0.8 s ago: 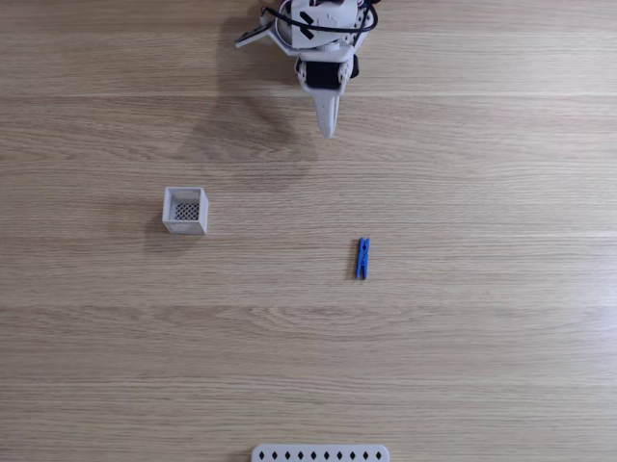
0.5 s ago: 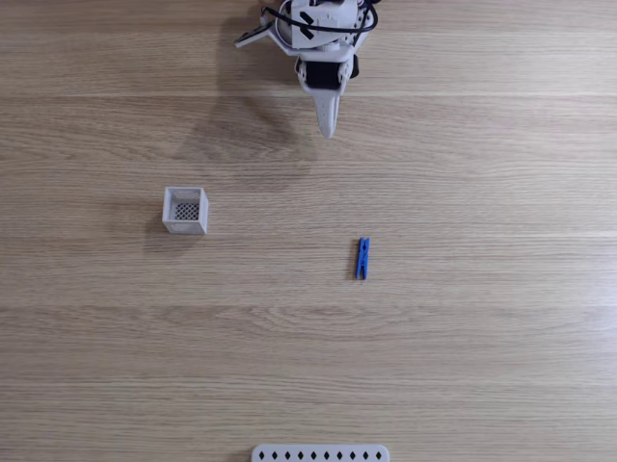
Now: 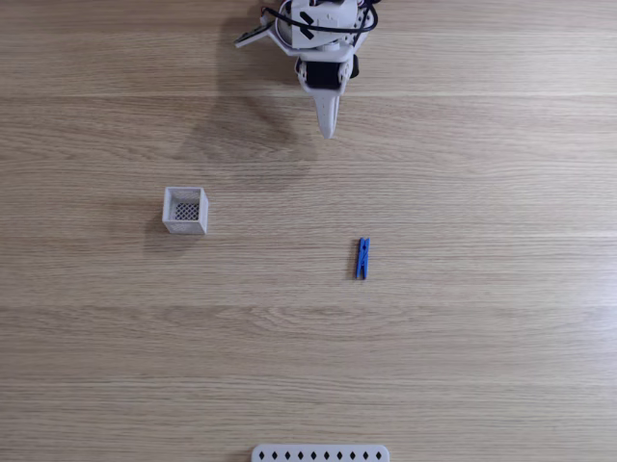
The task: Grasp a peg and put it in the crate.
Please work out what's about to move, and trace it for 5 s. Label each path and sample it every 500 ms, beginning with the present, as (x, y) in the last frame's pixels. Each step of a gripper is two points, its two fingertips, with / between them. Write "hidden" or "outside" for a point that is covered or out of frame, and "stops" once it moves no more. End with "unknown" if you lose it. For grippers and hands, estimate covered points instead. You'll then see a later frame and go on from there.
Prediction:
blue clothes peg: (362, 259) (362, 259) (362, 259) (362, 259) hidden (346, 249) (268, 227) (189, 206) (184, 210) (179, 213) (179, 213)
gripper: (331, 132)/(331, 132) (330, 119)/(330, 119) (337, 184)/(337, 184) (348, 241)/(376, 244) (347, 246)/(370, 249) (349, 245)/(354, 246) (293, 235)/(297, 236) (180, 191)/(184, 193) (177, 195)/(180, 197) (182, 197)/(195, 207) (225, 206)/(225, 206)

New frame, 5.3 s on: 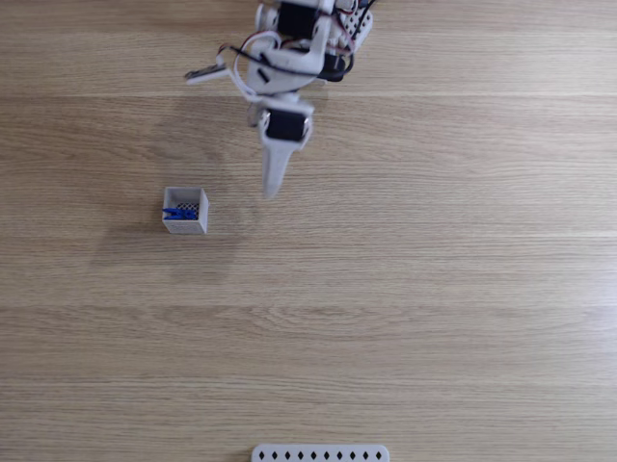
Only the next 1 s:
gripper: (277, 191)/(277, 191) (330, 136)/(330, 136) (333, 137)/(333, 137)

